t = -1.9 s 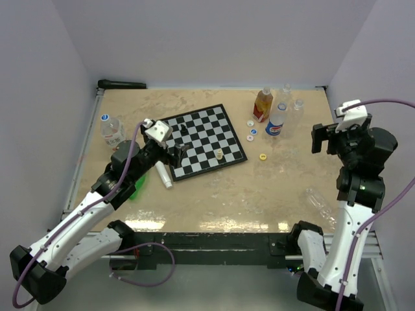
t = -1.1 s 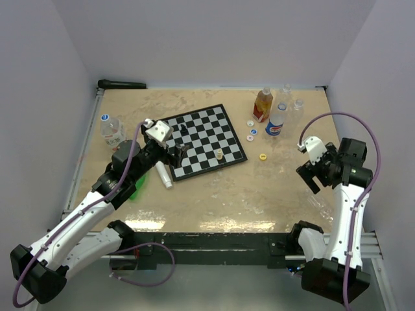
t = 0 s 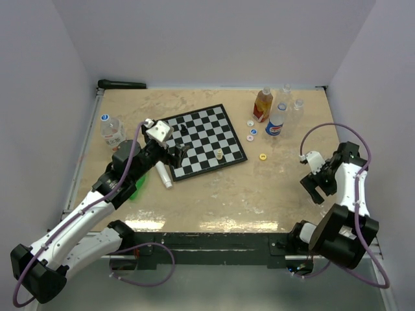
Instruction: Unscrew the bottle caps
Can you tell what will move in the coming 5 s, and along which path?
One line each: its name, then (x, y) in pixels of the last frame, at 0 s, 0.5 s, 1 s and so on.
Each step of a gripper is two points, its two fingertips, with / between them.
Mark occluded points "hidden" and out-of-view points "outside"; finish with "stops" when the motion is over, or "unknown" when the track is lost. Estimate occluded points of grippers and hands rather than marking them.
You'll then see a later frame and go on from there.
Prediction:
clear empty plastic bottle: (322, 207) (322, 205) (312, 196) (270, 189) (238, 195) (229, 195) stops
white bottle cap: hidden hidden hidden (295, 197) (266, 198) (257, 195) stops
robot's left gripper: (167, 131)/(188, 146) (168, 131)/(188, 146) (168, 131)/(188, 146) (165, 132)/(186, 146) (154, 139)/(177, 150) (161, 152)/(182, 162) (193, 167)/(206, 184) (215, 171)/(219, 194) (222, 173)/(223, 197) (232, 178)/(229, 201) (229, 185)/(227, 203)
robot's right gripper: (315, 201)/(332, 188) (316, 202)/(327, 192) (302, 189)/(307, 182) (251, 192)/(250, 182) (223, 203)/(219, 192) (221, 203)/(216, 184) (243, 181)/(243, 161) (250, 177)/(253, 156) stops

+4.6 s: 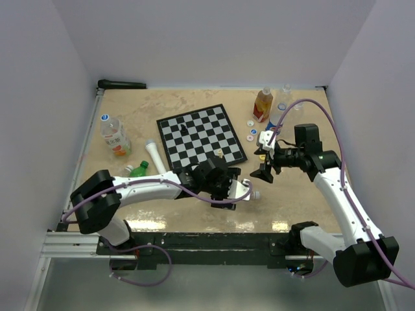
clear empty plastic bottle: (229, 195) (230, 194) (226, 181) (213, 159) (201, 149) (201, 150) (202, 153) (202, 154) (205, 158) (208, 163) (209, 165)
white bottle cap: (256, 195) (257, 194) (252, 180) (236, 154) (220, 138) (220, 139) (220, 142) (221, 143) (225, 149) (229, 155) (230, 157)
robot's left gripper: (234, 180)/(231, 203) (228, 186)/(226, 203) (225, 184)/(224, 195) (199, 159)/(204, 171) (189, 149)/(196, 160) (191, 151)/(198, 162) (192, 152)/(199, 163) (193, 152)/(200, 163) (196, 157)/(201, 168) (200, 160)/(205, 172) (201, 161)/(205, 173)
robot's right gripper: (250, 174)/(254, 153) (251, 174)/(255, 153) (252, 174)/(256, 154) (243, 165)/(243, 142) (227, 157)/(228, 139) (218, 148)/(223, 137) (218, 143)/(221, 138) (221, 144)/(223, 140) (225, 153)/(225, 147) (232, 159)/(230, 151) (231, 160)/(230, 152)

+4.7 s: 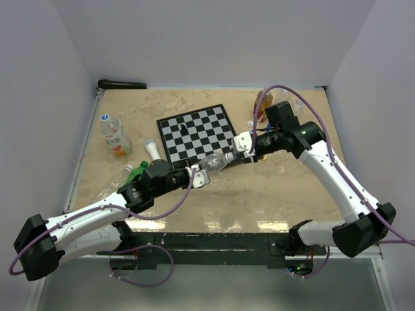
robot's right gripper: (232, 160)/(230, 151) (232, 163)/(230, 145) (239, 158)/(240, 134) (241, 160)/(242, 136) (234, 152)/(240, 135) (230, 150)/(237, 138) (228, 151)/(235, 142) (227, 157)/(229, 154) (230, 157)/(230, 152) (237, 159)/(234, 152) (237, 161)/(234, 155)

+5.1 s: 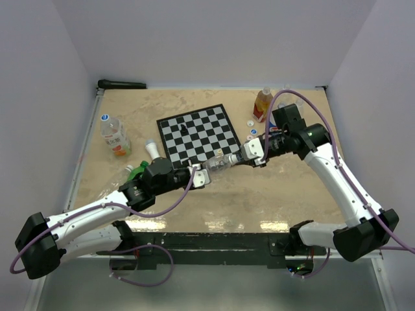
robot's right gripper: (237, 161)/(234, 154) (238, 160)/(235, 142) (245, 158)/(245, 137) (239, 155)/(242, 138) (234, 152)/(238, 138) (233, 153)/(237, 140) (230, 153)/(235, 142) (227, 154)/(231, 146) (227, 155)/(228, 153) (230, 159)/(229, 153) (233, 158)/(230, 152)

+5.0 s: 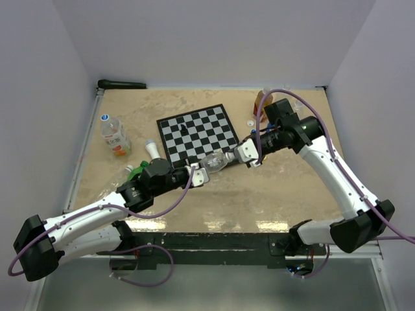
robot's right gripper: (233, 158)/(230, 152) (232, 159)/(229, 151) (238, 162)/(235, 142) (244, 165)/(245, 142) (234, 156)/(238, 141) (228, 155)/(232, 146) (229, 158)/(230, 155) (235, 160)/(232, 153) (236, 162)/(232, 155) (238, 170)/(232, 153) (233, 160)/(238, 143)

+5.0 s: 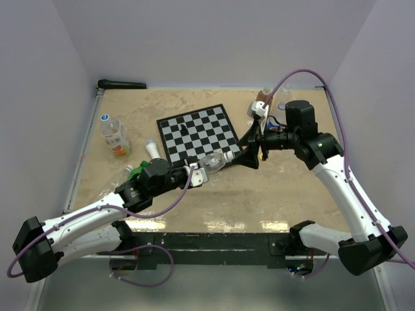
clear empty plastic bottle: (207, 164) (207, 164) (207, 165) (207, 165) (207, 165) (208, 166) (208, 165) (207, 164) (199, 155) stops
white bottle cap: (229, 155) (228, 155) (228, 157) (228, 157) (228, 158) (229, 159) (243, 153) (258, 156) (258, 164) hidden hidden
robot's left gripper: (200, 161)/(204, 173) (200, 161)/(204, 173) (200, 161)/(204, 173) (199, 161)/(204, 173) (199, 162)/(203, 174) (200, 163)/(204, 175) (199, 162)/(203, 174) (198, 161)/(202, 173) (190, 153)/(197, 165) stops
robot's right gripper: (232, 160)/(237, 144) (227, 156)/(233, 149) (229, 155)/(232, 152) (228, 156)/(232, 152) (229, 158)/(231, 154) (234, 162)/(230, 156) (244, 156)/(241, 149) (259, 159)/(260, 152) (258, 168)/(259, 162) (275, 169)/(278, 165) (305, 174)/(309, 171)

